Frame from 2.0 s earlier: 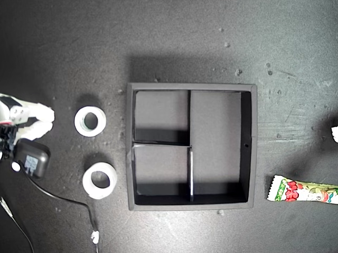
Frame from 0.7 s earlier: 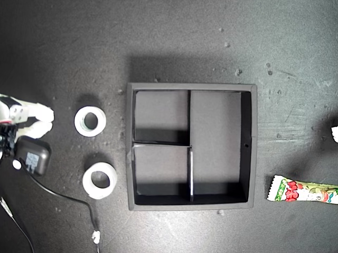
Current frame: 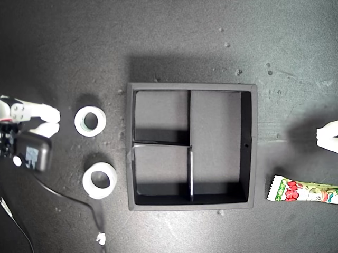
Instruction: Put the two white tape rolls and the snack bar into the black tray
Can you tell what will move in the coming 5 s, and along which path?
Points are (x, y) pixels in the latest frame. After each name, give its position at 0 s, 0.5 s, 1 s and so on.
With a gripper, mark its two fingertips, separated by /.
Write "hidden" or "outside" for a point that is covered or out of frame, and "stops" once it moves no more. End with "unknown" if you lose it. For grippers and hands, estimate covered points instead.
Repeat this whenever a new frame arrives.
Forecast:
small white tape roll: (90, 121) (90, 121) (90, 121) (89, 122) (88, 122) (85, 119) (84, 117) (89, 120) (94, 122) (104, 122) (113, 117)
snack bar in colorful wrapper: (316, 192) (316, 192) (316, 192) (316, 192) (316, 192) (316, 192) (316, 192) (317, 186) (318, 171) (315, 154) (315, 127)
robot's left gripper: (53, 124)/(53, 124) (74, 135)/(74, 135) (77, 140)/(79, 130) (85, 142)/(88, 131) (87, 140)/(90, 128) (84, 127)/(84, 125) (85, 127)/(85, 125) (90, 131)/(91, 129) (92, 132)/(93, 130) (101, 133)/(101, 131) (116, 129)/(117, 127)
robot's right gripper: (312, 141)/(312, 140) (309, 132)/(309, 132) (328, 161)/(328, 151) outside/(334, 171) (337, 207)/(331, 185) (325, 228)/(320, 199) (321, 209)/(319, 179) (319, 179)/(320, 169) (317, 179)/(317, 176) (317, 158)/(316, 155) (316, 124)/(316, 120)

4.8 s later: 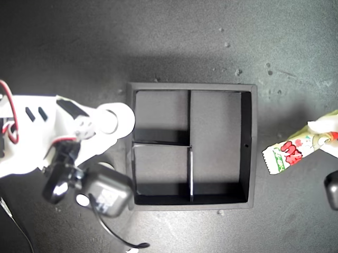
small white tape roll: (114, 121) (111, 111) (132, 125) (165, 158) (171, 184) (160, 182) (154, 183) stops
large white tape roll: (100, 181) (100, 181) hidden hidden (100, 181) (100, 181) (100, 181) (100, 181) (100, 181) (100, 180) (95, 174)
snack bar in colorful wrapper: (313, 138) (319, 111) (316, 124) (297, 151) (259, 136) (250, 133) (246, 136) (237, 138) (230, 140) stops
robot's left gripper: (115, 132)/(115, 130) (107, 119)/(108, 117) (129, 129)/(130, 127) (158, 175)/(159, 173) (160, 194)/(161, 193) (152, 194)/(155, 189) (137, 192)/(143, 180) (82, 174)/(84, 161) (92, 201)/(93, 187) (98, 202)/(99, 186) (98, 192)/(98, 179)
robot's right gripper: (313, 142)/(312, 139) (313, 113)/(314, 111) (316, 156)/(315, 154) (295, 165)/(294, 164) (243, 151)/(241, 150) (244, 144)/(243, 143) (238, 152)/(236, 152) (243, 158)/(227, 154) (262, 149)/(231, 139) outside outside

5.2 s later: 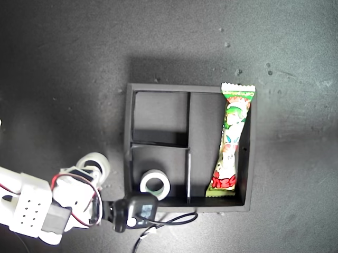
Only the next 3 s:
large white tape roll: (92, 170) (76, 155) (129, 130) (155, 113) (158, 115) stops
robot's left gripper: (96, 185)/(96, 183) (76, 171)/(76, 169) (129, 142)/(129, 140) (146, 127)/(147, 125) (148, 134)/(158, 118) (73, 109)/(73, 108) (44, 114)/(44, 114)
robot's right gripper: outside outside (317, 139)/(317, 139) (316, 138)/(316, 138) (318, 137)/(318, 137) (324, 136)/(324, 136) (332, 135)/(332, 135)

